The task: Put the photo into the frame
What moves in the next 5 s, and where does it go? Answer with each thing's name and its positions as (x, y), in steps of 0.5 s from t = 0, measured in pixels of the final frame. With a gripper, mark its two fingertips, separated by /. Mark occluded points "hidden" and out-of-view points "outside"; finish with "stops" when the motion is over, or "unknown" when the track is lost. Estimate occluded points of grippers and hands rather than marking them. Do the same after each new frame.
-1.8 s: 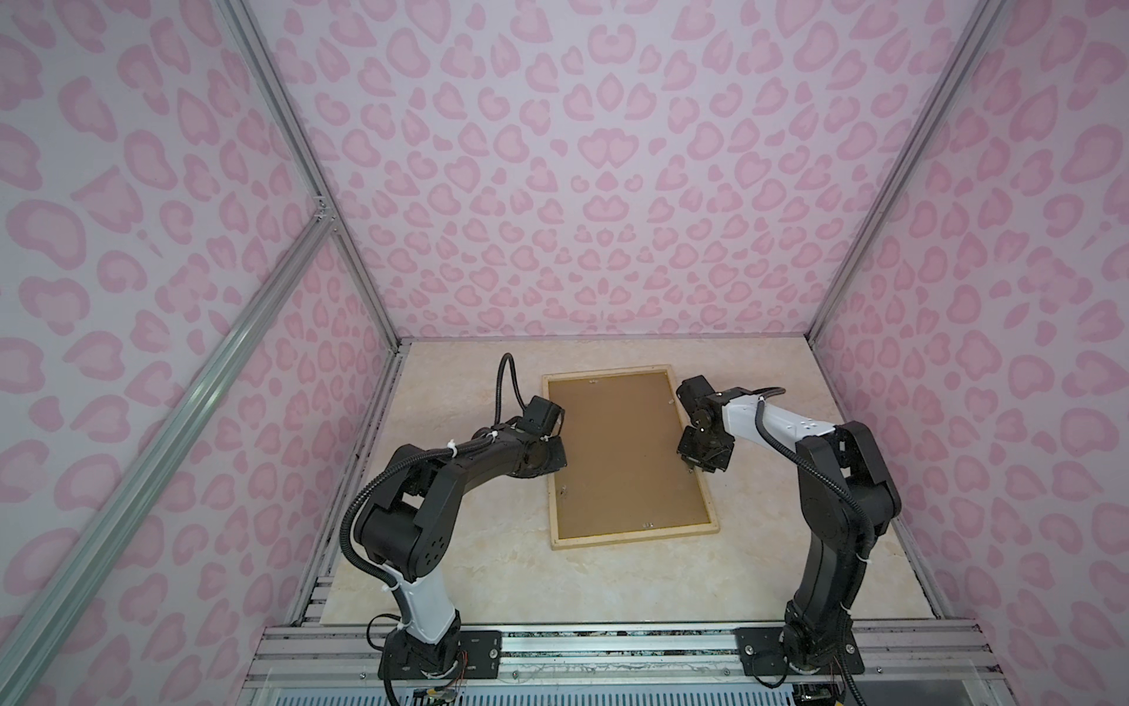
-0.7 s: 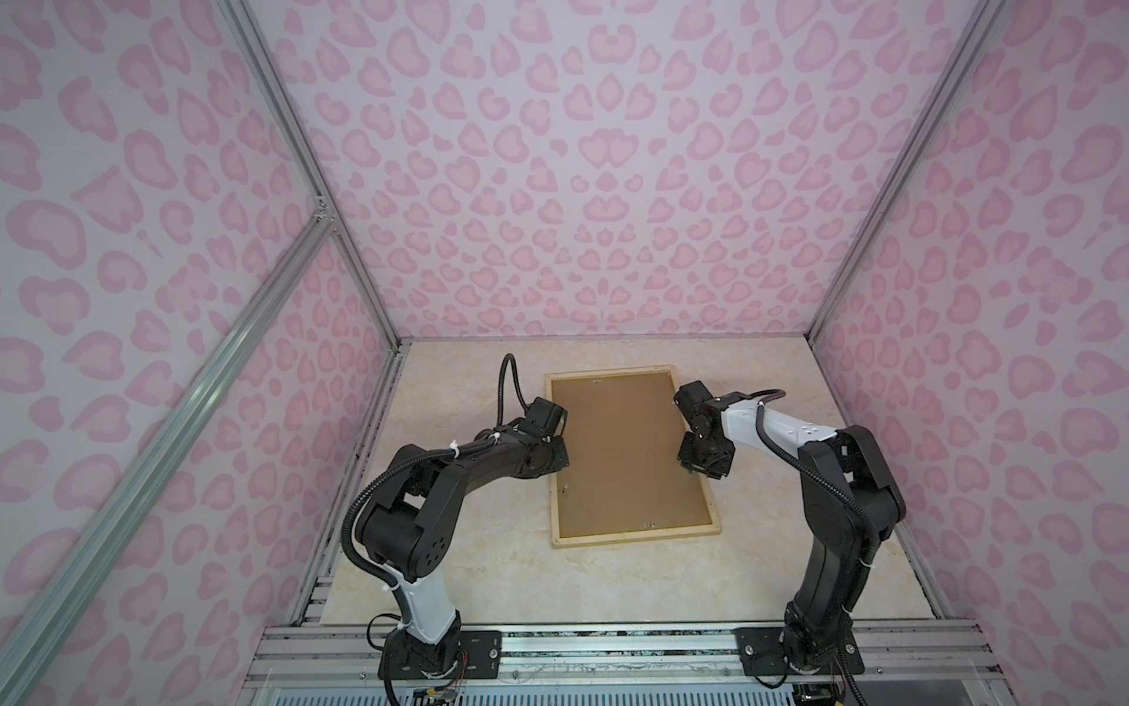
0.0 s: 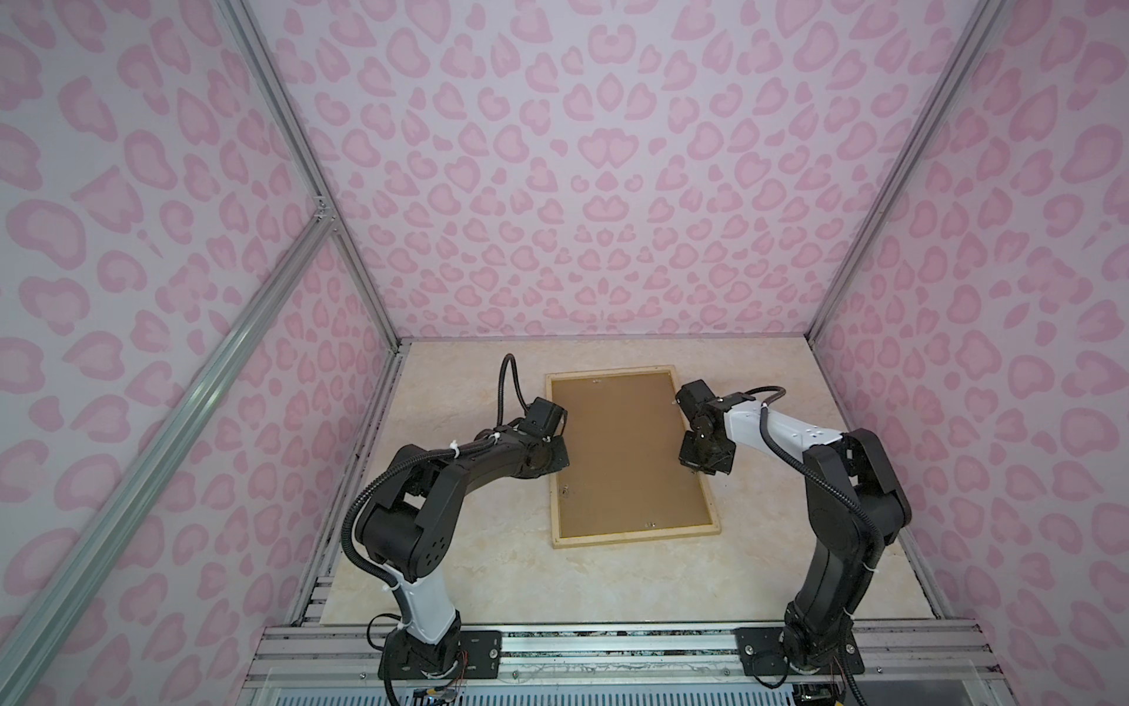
robot's left gripper: (550, 467)/(557, 465) (545, 469)/(563, 463) (540, 482)/(575, 476) (545, 489)/(575, 487) (551, 487)/(568, 485) (555, 487)/(559, 486) (552, 486)/(569, 483) (551, 487)/(564, 484) (553, 487)/(559, 486) (550, 477)/(576, 471) (544, 482)/(576, 474)
robot's right gripper: (700, 472)/(704, 473) (682, 451)/(718, 460) (684, 468)/(719, 473) (685, 473)/(709, 476) (688, 474)/(705, 475) (688, 475)/(703, 476) (687, 475)/(702, 476) (686, 474)/(701, 476) (686, 474)/(700, 476) (670, 465)/(700, 470) (673, 471)/(712, 476)

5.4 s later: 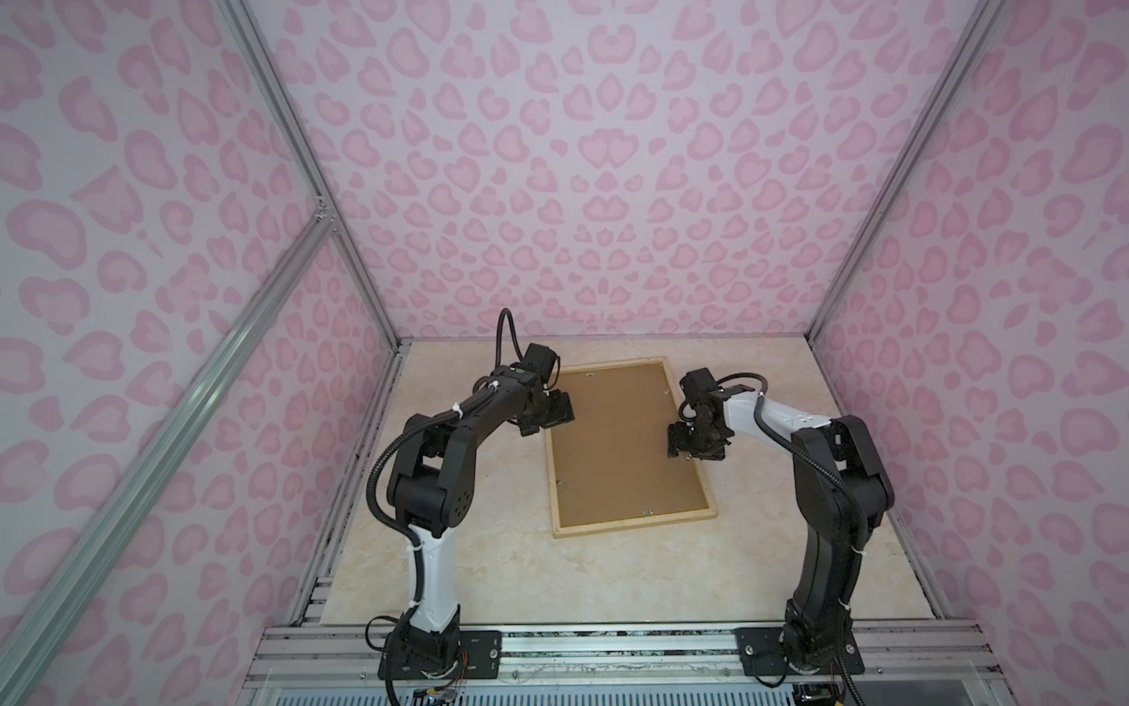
robot's left gripper: (541, 428)/(571, 418) (538, 414)/(564, 405) (541, 417)/(560, 411) (544, 417)/(559, 412) (545, 413)/(551, 411) (543, 420)/(557, 414) (544, 412)/(554, 408) (545, 410)/(550, 409) (522, 401)/(558, 382) (512, 467)/(550, 446) (538, 496)/(576, 475)
robot's right gripper: (671, 453)/(702, 457) (667, 432)/(696, 434) (676, 423)/(689, 424) (681, 423)/(688, 424) (682, 424)/(687, 424) (681, 424)/(686, 425) (681, 425)/(686, 425) (680, 425)/(686, 425) (698, 438)/(703, 440) (659, 442)/(693, 467) (696, 391)/(733, 404)

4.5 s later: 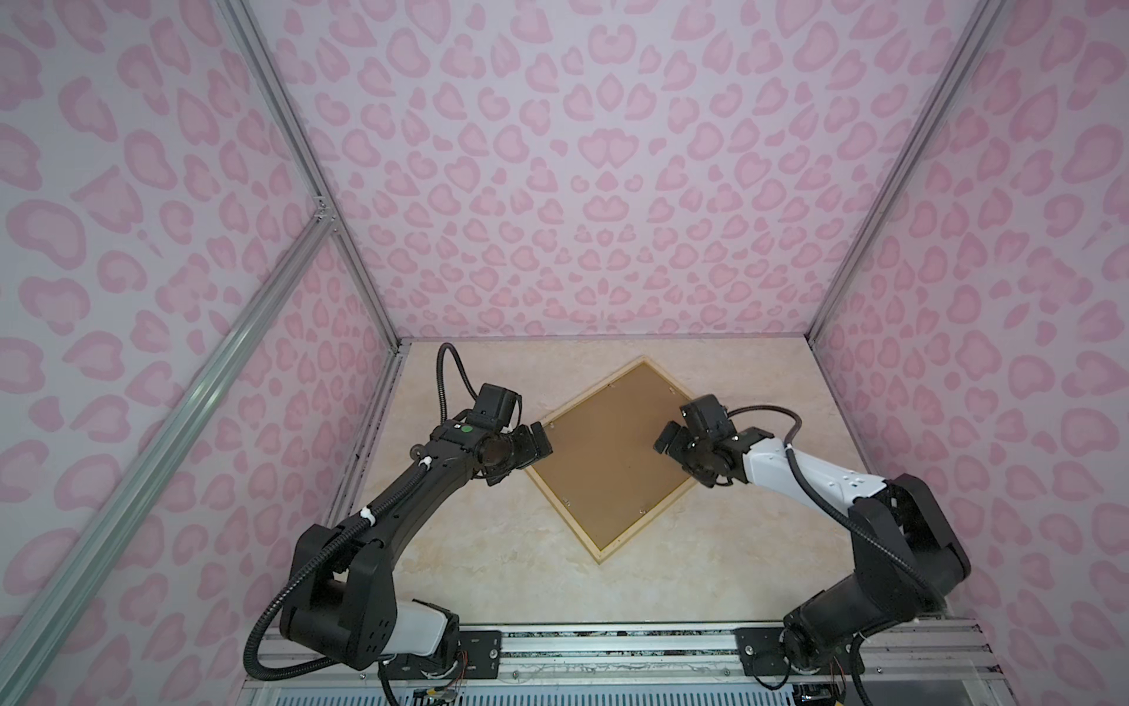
wooden picture frame: (635, 448) (634, 447) (630, 443) (614, 459) stops
robot's left gripper: (512, 467)/(550, 446) (538, 496)/(576, 475) (542, 484)/(577, 461) (505, 482)/(545, 466) (508, 483)/(538, 474) (510, 474)/(521, 470) stops
robot's right gripper: (659, 442)/(693, 467) (696, 391)/(733, 404) (685, 411)/(718, 421) (669, 468)/(708, 478) (676, 430)/(706, 439) (681, 430)/(705, 436) (687, 432)/(706, 436) (678, 416)/(702, 422) (680, 423)/(700, 428) stops

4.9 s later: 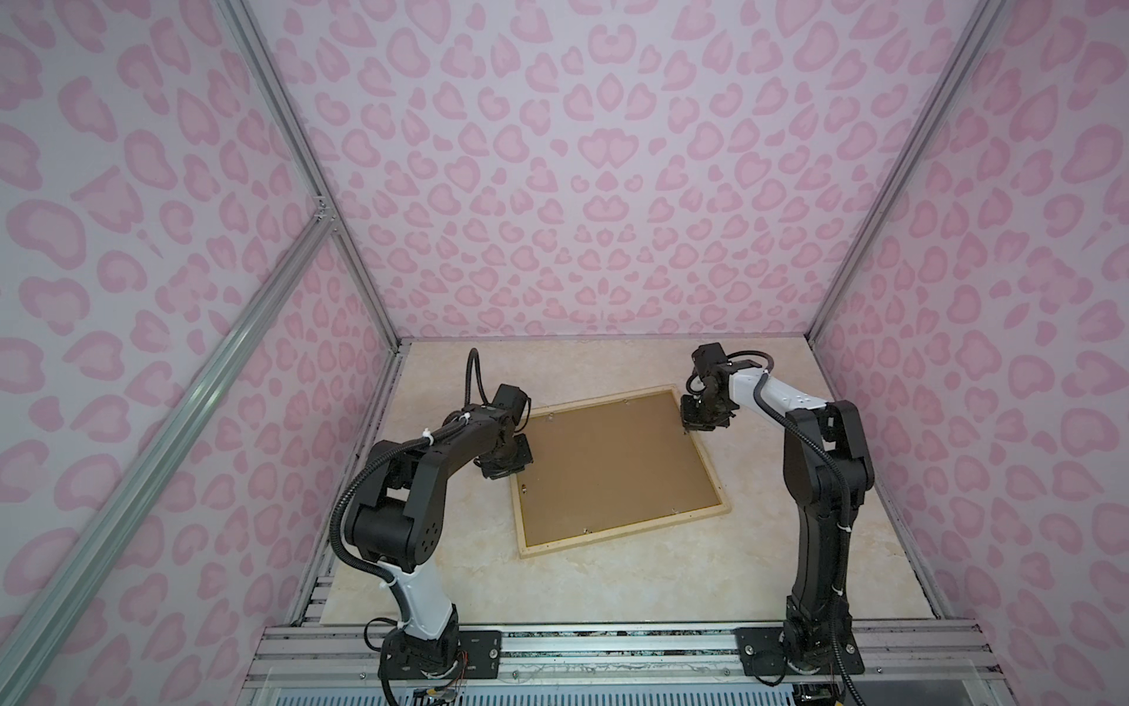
wooden picture frame: (610, 464) (610, 464) (610, 462) (608, 455) (606, 449) stops
robot's left gripper: (512, 472)/(518, 470) (497, 474)/(535, 458) (502, 485)/(533, 473) (501, 478)/(533, 465) (494, 452)/(528, 440) (500, 450)/(525, 441) (501, 456)/(525, 447) (509, 451)/(521, 446) stops
robot's right gripper: (687, 427)/(691, 427) (687, 436)/(712, 441) (699, 458)/(705, 459) stops

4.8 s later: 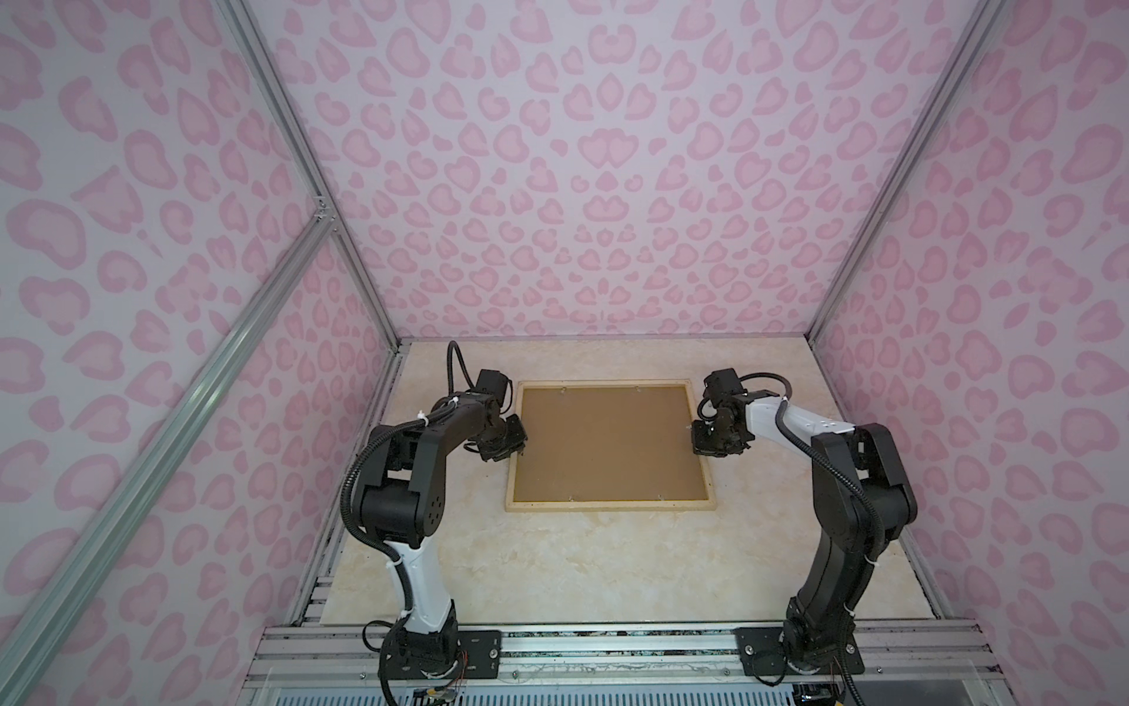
wooden picture frame: (607, 441) (607, 441) (607, 441) (614, 433) (635, 418) (632, 417) stops
robot's left gripper: (513, 454)/(524, 448) (514, 453)/(521, 449) (509, 448)/(528, 439) (526, 436)/(569, 439) (598, 452)/(626, 498) (639, 478)/(646, 523) (648, 470)/(653, 496) (646, 467)/(650, 482) (642, 451)/(651, 473) (591, 414)/(634, 444) (594, 421)/(635, 452)
robot's right gripper: (698, 452)/(701, 453) (697, 452)/(701, 452) (696, 452)/(700, 452) (704, 448)/(708, 449) (719, 442)/(723, 444) (719, 443)/(722, 445) (716, 442)/(720, 445) (713, 440)/(715, 441) (716, 442)/(743, 463) (696, 449)/(716, 459) (701, 455)/(703, 456)

